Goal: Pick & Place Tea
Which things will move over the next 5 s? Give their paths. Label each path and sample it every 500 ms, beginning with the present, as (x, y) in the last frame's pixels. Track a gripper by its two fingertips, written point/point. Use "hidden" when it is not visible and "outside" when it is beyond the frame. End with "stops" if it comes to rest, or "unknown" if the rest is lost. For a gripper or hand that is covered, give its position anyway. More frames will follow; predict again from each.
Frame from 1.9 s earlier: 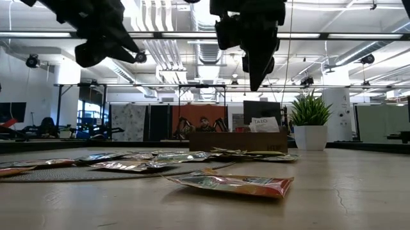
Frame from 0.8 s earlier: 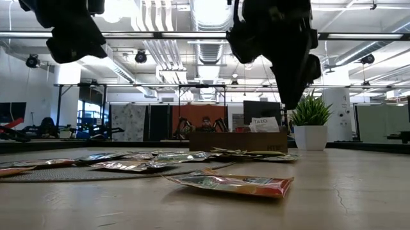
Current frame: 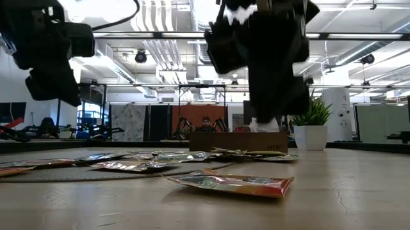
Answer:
orange and red tea packet: (232, 184) (232, 184) (232, 184) (206, 179) (179, 173) (158, 170) (151, 170) (150, 171) (148, 171) stops
orange and red tea packet: (130, 166) (130, 166) (130, 166) (129, 163) (128, 161) (127, 158) (127, 158) (127, 158) hidden hidden hidden
robot's left gripper: (78, 102)/(78, 93) (134, 31)/(136, 14) (127, 34)/(133, 12) (96, 64)/(107, 34) (48, 99)/(57, 67) (57, 139)/(66, 118) (96, 117)/(106, 94) (140, 135)/(152, 111) (142, 188)/(156, 169) (142, 195)/(153, 181) (143, 195)/(154, 183)
robot's right gripper: (260, 104)/(265, 119) (255, 103)/(250, 116) (277, 125)/(268, 137) (271, 148)/(261, 161) (188, 173)/(193, 182) (136, 146)/(150, 159) (148, 126)/(157, 137) (179, 149)/(185, 156) (184, 150)/(188, 158) (174, 158)/(178, 164) (164, 146)/(167, 155)

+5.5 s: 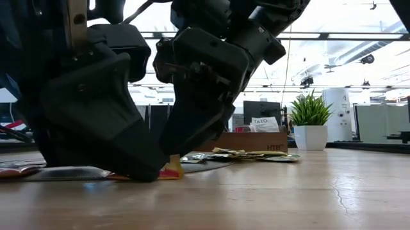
orange and red tea packet: (146, 169) (147, 167) (148, 167) (159, 118) (199, 83) (218, 93) (229, 113) (240, 133) (240, 134) (240, 135) hidden
robot's left gripper: (153, 185)/(162, 176) (152, 186)/(160, 179) (152, 185)/(159, 178) (137, 125)/(142, 116) (147, 13)/outside outside (142, 4)/outside (142, 7)/outside (143, 10)/(148, 2) (143, 11)/(149, 4) (143, 13)/(149, 5)
robot's right gripper: (157, 155)/(162, 162) (159, 147)/(162, 157) (168, 159)/(169, 160) (170, 110)/(170, 110) (210, 65)/(210, 65) (233, 101)/(233, 101) (233, 124)/(233, 124) (238, 121)/(238, 121) (233, 120)/(233, 120) (237, 122)/(236, 122) (233, 108)/(233, 106)

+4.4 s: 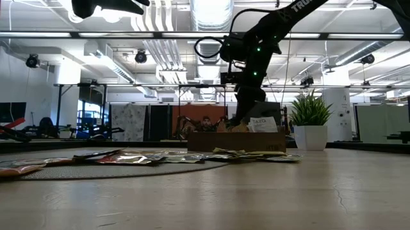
robot's left gripper: (143, 11)/(149, 4) (144, 12)/(149, 4) (131, 35)/(135, 28) (80, 94)/(87, 87) (66, 117)/(75, 107) (65, 118)/(75, 109) (65, 118)/(75, 109) (65, 118)/(75, 108) (65, 118)/(75, 108) (65, 118)/(75, 108) (75, 115)/(85, 105)
robot's right gripper: (236, 122)/(236, 122) (236, 114)/(236, 112) (222, 86)/(222, 87) (236, 89)/(233, 93) (249, 91)/(245, 95) (246, 87)/(243, 92) (245, 84)/(243, 88) (241, 85)/(240, 89) (238, 85)/(237, 88) (230, 80)/(230, 85) (226, 75)/(228, 81)

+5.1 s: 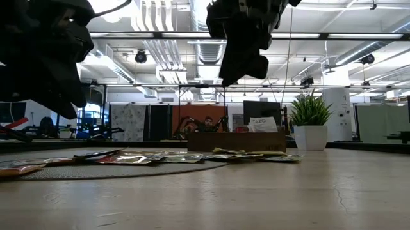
orange and red tea packet: (127, 158) (127, 158) (127, 158) (127, 158) (123, 158) (133, 157) (136, 156) (143, 152) (174, 120) (218, 87) (236, 103)
robot's left gripper: (75, 115)/(84, 105) (6, 123)/(15, 112) (21, 139)/(33, 130) (83, 130)/(91, 122) (101, 156)/(109, 150) (105, 162)/(114, 156) (109, 161)/(118, 155) (112, 159)/(121, 153) (126, 146)/(135, 137) (154, 72)/(161, 60) (153, 42)/(159, 29)
robot's right gripper: (223, 77)/(225, 83) (208, 88)/(211, 94) (189, 127)/(196, 135) (165, 119)/(170, 126) (166, 138)/(176, 147) (163, 136)/(175, 147) (161, 147)/(176, 159) (157, 141)/(165, 148) (167, 111)/(168, 111) (227, 74)/(227, 74) (236, 101)/(236, 101)

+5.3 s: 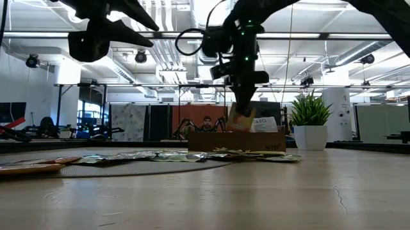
orange and red tea packet: (241, 119) (238, 127) (237, 129) (237, 131) (237, 133) stops
robot's left gripper: (152, 43)/(158, 30) (150, 47)/(156, 34) (148, 50)/(154, 37) (148, 50)/(154, 38) (147, 51)/(153, 38) (144, 55)/(150, 43) (141, 60)/(147, 49) (149, 45)/(155, 31) (124, 20)/(130, 0) (96, 29)/(104, 11) (15, 104)/(28, 91)
robot's right gripper: (241, 114)/(241, 114) (236, 123)/(236, 123) (238, 126)/(238, 126) (237, 126)/(237, 125) (235, 123)/(233, 121) (222, 103)/(221, 101) (200, 72)/(201, 75) (196, 29)/(197, 33) (219, 56)/(220, 62) (182, 10)/(184, 22) (155, 21)/(161, 40)

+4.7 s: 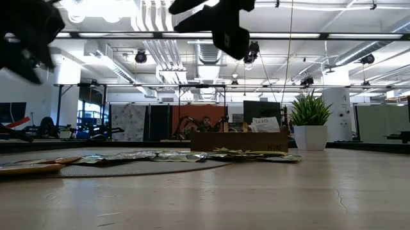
orange foil tea packet: (45, 162) (45, 162) (45, 162) (44, 162) (38, 162) (31, 163) (26, 164) (31, 160) (33, 154) (33, 160) (33, 162)
robot's left gripper: (43, 78)/(55, 65) (12, 117)/(23, 104) outside outside outside outside outside/(3, 148) outside (2, 147)/(5, 134) (5, 146)/(6, 140) outside
robot's right gripper: (172, 11)/(176, 26) (140, 58)/(149, 77) (72, 88)/(86, 104) (39, 117)/(57, 130) (51, 152)/(67, 160) (50, 161)/(67, 170) (41, 155)/(57, 165) (43, 146)/(58, 156) (41, 144)/(56, 154) (37, 137)/(53, 147) (41, 125)/(56, 133)

